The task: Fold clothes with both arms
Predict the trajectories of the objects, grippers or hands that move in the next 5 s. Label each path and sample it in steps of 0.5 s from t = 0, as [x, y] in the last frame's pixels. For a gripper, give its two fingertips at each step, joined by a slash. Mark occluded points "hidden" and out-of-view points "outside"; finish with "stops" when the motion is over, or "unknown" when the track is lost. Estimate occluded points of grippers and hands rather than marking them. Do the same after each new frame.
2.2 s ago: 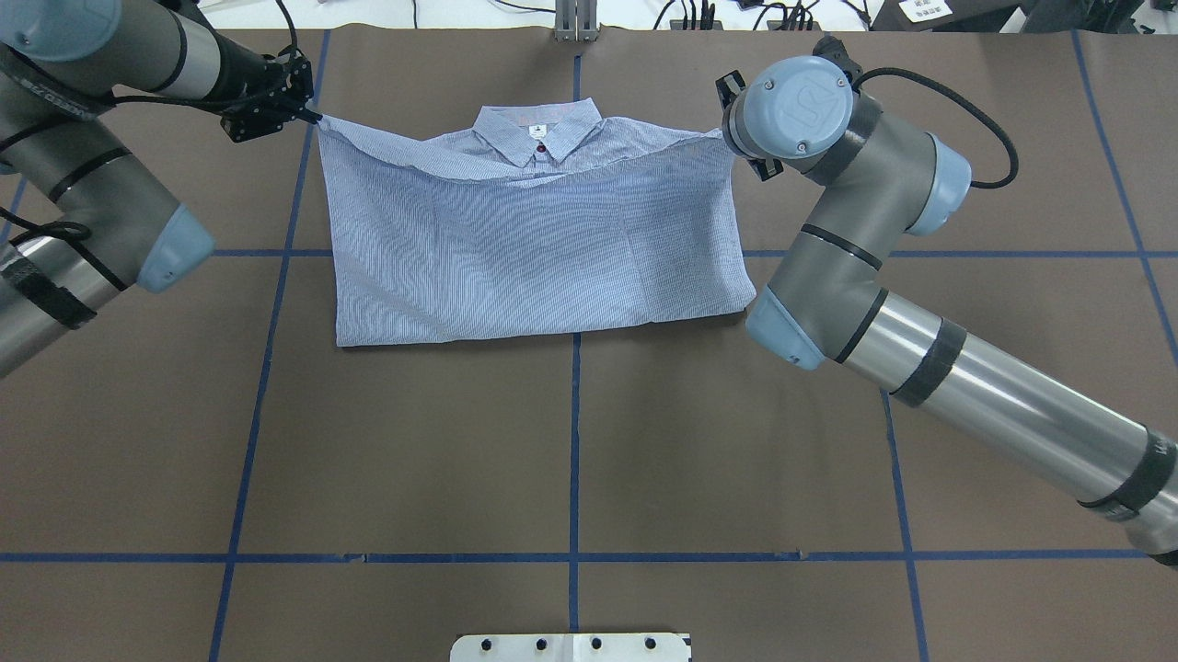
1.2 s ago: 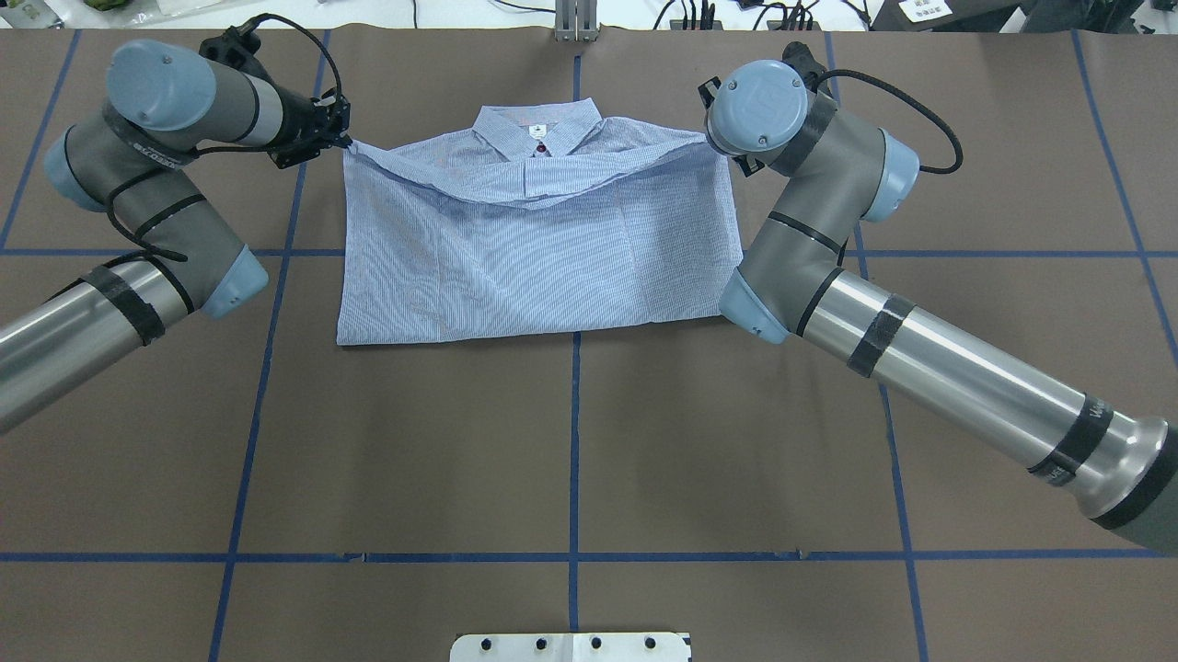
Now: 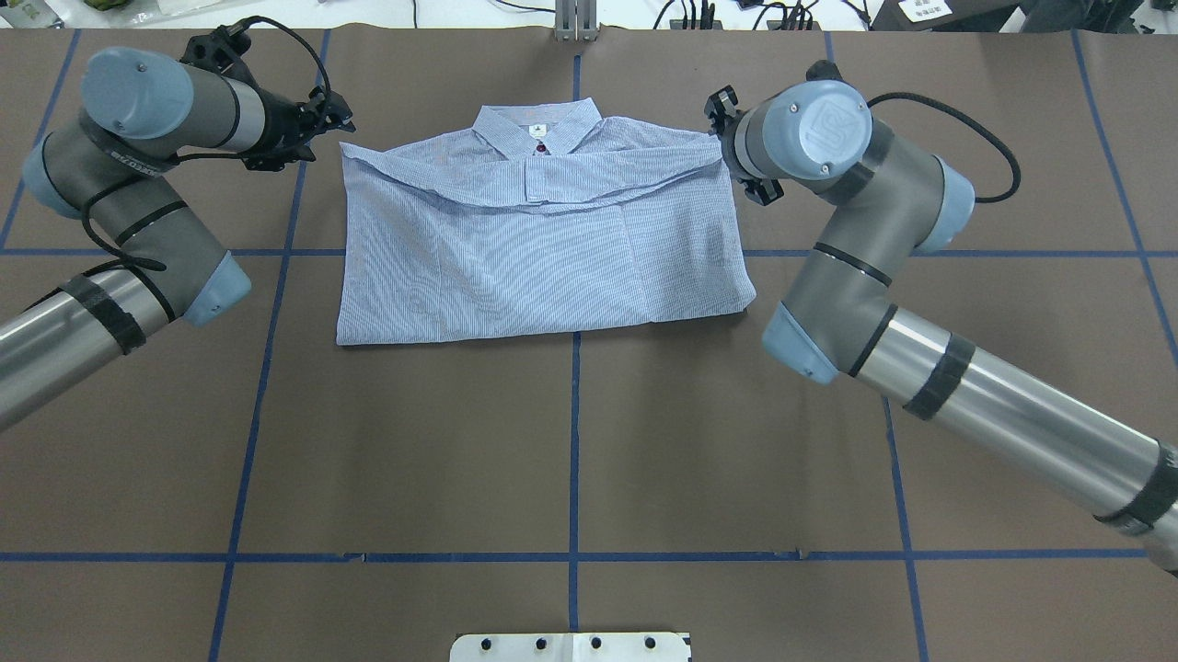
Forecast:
light blue striped shirt: [539, 232] [539, 232] [539, 232] [539, 232] [539, 232] [556, 246] [605, 304] [655, 401] [675, 451] [683, 469] [683, 469]
robot's left gripper: [313, 156]/[350, 129] [305, 153]/[342, 126] [303, 152]/[339, 125] [296, 157]/[331, 130] [291, 158]/[326, 132] [291, 158]/[325, 132] [300, 153]/[335, 127] [315, 186]/[348, 154] [372, 295]/[407, 253] [425, 391]/[463, 351] [434, 420]/[472, 384]
robot's right gripper: [715, 138]/[735, 176] [731, 244]/[754, 283] [735, 272]/[759, 312] [735, 281]/[758, 318] [739, 296]/[747, 308] [747, 308]/[748, 308] [780, 433]/[780, 433] [805, 638]/[805, 638] [794, 631]/outside [780, 375]/[835, 444] [776, 302]/[825, 368]

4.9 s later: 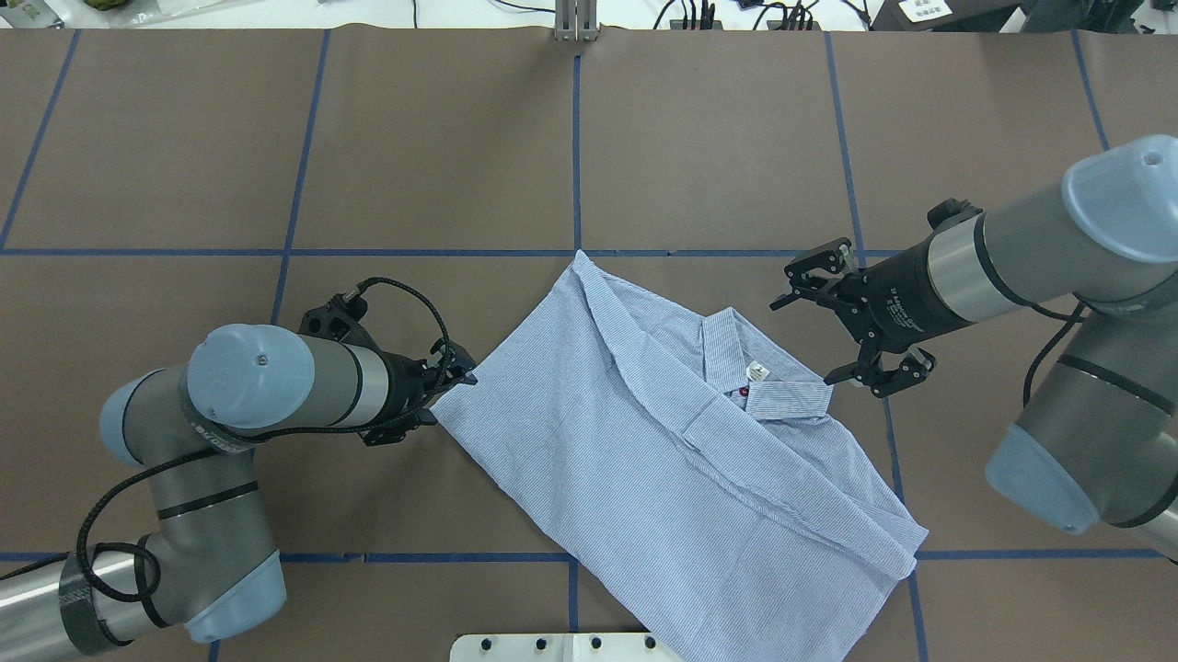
light blue striped shirt: [683, 469] [683, 469] [676, 463] [650, 440] [613, 394] [576, 348] stops
robot's left gripper: [434, 416]/[472, 379] [437, 426]/[470, 395] [449, 407]/[452, 404] [429, 325]/[429, 324] [443, 170]/[444, 170] [448, 144]/[476, 126] [362, 202]/[417, 172] [307, 226]/[364, 203] [293, 232]/[350, 211] stops
robot's right gripper: [776, 308]/[825, 375] [767, 286]/[814, 351] [763, 275]/[809, 340] [760, 266]/[805, 331] [758, 258]/[802, 323] [743, 256]/[788, 319] [664, 317]/[724, 360] [627, 411]/[701, 412] [618, 464]/[686, 439] [622, 498]/[686, 465] [632, 508]/[693, 471]

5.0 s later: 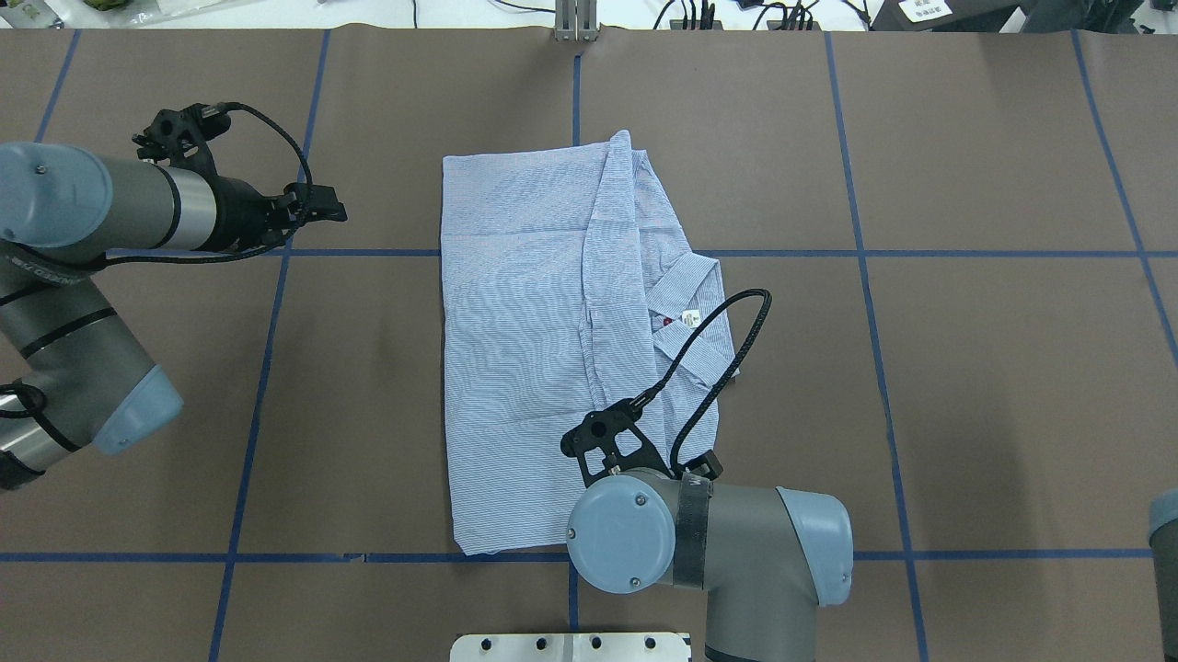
robot's left gripper: [285, 237]/[342, 215] [281, 239]/[338, 216] [279, 241]/[336, 217] [281, 240]/[338, 217] [285, 235]/[342, 212] [285, 235]/[342, 211] [285, 234]/[342, 210] [279, 237]/[336, 213] [263, 246]/[320, 222] stops
robot's right gripper: [631, 508]/[693, 472] [626, 504]/[687, 468] [632, 491]/[692, 455] [662, 462]/[722, 426] [721, 465]/[784, 430] [741, 480]/[808, 450] [747, 482]/[817, 454] [670, 418]/[738, 391] [630, 359]/[691, 329] [641, 331]/[700, 301] [734, 330]/[795, 295]

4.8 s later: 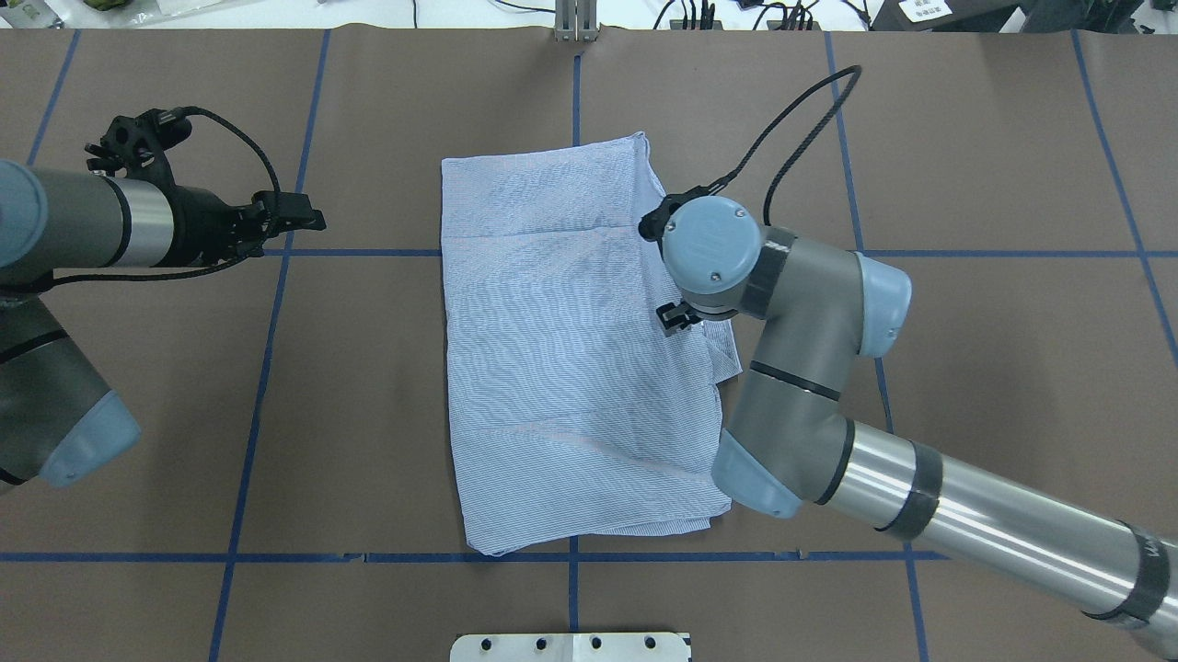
robot's left gripper: [264, 247]/[321, 222] [265, 245]/[323, 221] [266, 246]/[323, 222] [265, 246]/[322, 221] [265, 244]/[323, 220] [266, 243]/[323, 218] [267, 242]/[324, 218] [267, 241]/[324, 216] [266, 240]/[323, 215] [266, 240]/[325, 212] [310, 284]/[360, 237]
robot's right gripper: [690, 323]/[749, 291] [744, 338]/[809, 306] [694, 388]/[768, 396] [676, 411]/[725, 467] [677, 436]/[713, 497] [686, 445]/[721, 506] [684, 458]/[719, 518] [682, 470]/[713, 521] [692, 490]/[696, 497] [692, 488]/[693, 490] [697, 502]/[699, 504]

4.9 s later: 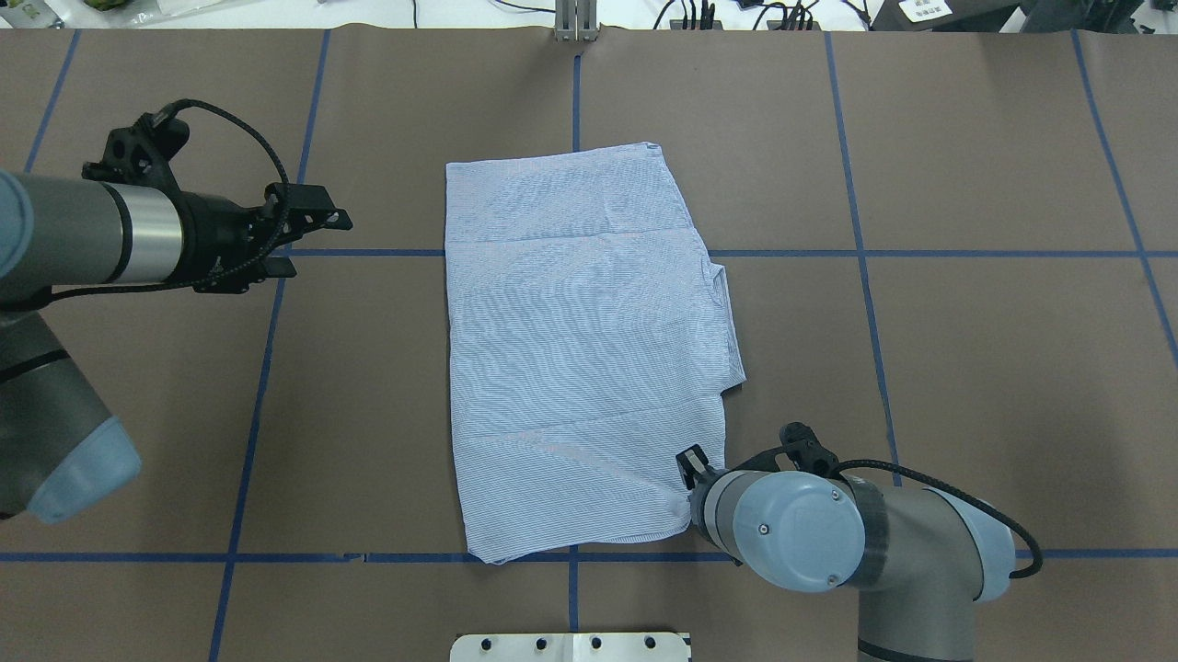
light blue striped shirt: [583, 353] [589, 364] [589, 365] [589, 366] [589, 366] [589, 366] [589, 366] [589, 365] [589, 364] [593, 379] [591, 344]
robot's left gripper: [295, 266]/[347, 224] [375, 399]/[420, 340] [412, 510]/[459, 453] [434, 553]/[481, 500] [450, 574]/[494, 528] [458, 582]/[493, 547] [462, 580]/[493, 548] [482, 551]/[483, 549] [487, 537]/[487, 537] [487, 520]/[487, 519] [460, 382]/[460, 382]
robot's right gripper: [697, 497]/[698, 500] [698, 513]/[699, 516] [697, 515]/[699, 517] [697, 515]/[699, 518] [697, 515]/[698, 518] [696, 515]/[697, 518] [697, 516]/[698, 519] [695, 516]/[697, 518] [695, 514]/[696, 517] [711, 492]/[713, 495] [718, 380]/[719, 383]

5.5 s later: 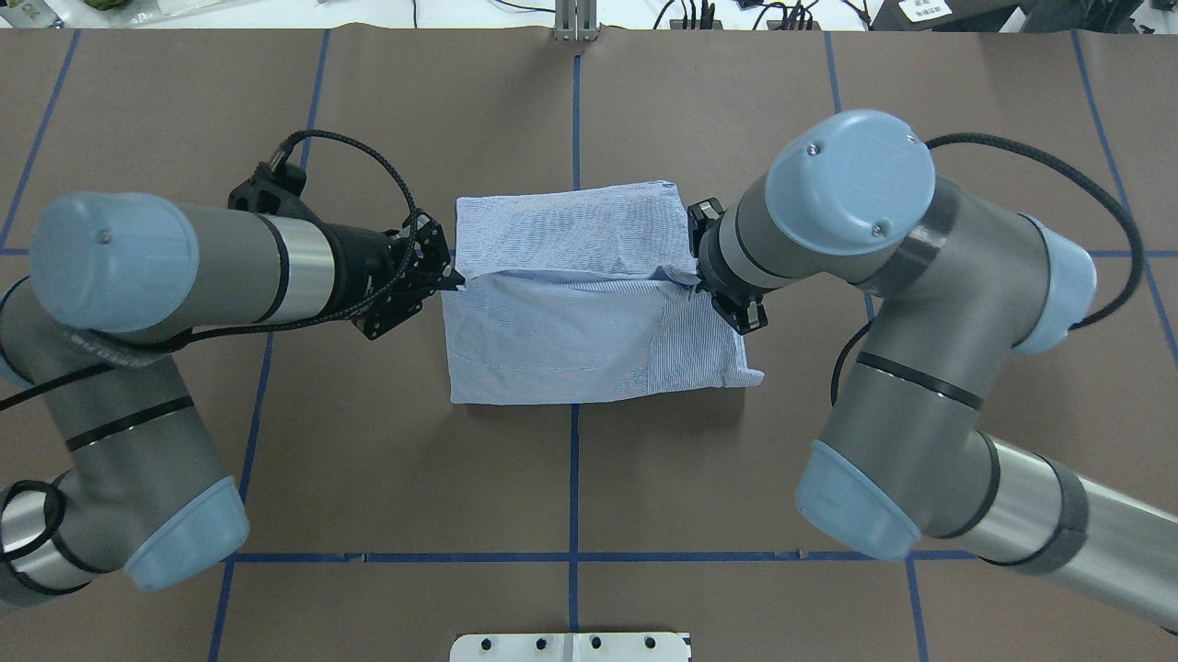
robot's left gripper: [456, 272]/[457, 271] [457, 223]/[457, 223] [450, 187]/[456, 180] [397, 164]/[440, 122] [321, 159]/[375, 131] [107, 158]/[169, 166] outside outside outside outside outside
robot's right gripper: [698, 278]/[699, 280] [676, 229]/[677, 232] [659, 188]/[667, 197] [679, 97]/[728, 136] [787, 104]/[846, 133] [1000, 117]/[1067, 133] outside outside outside outside outside

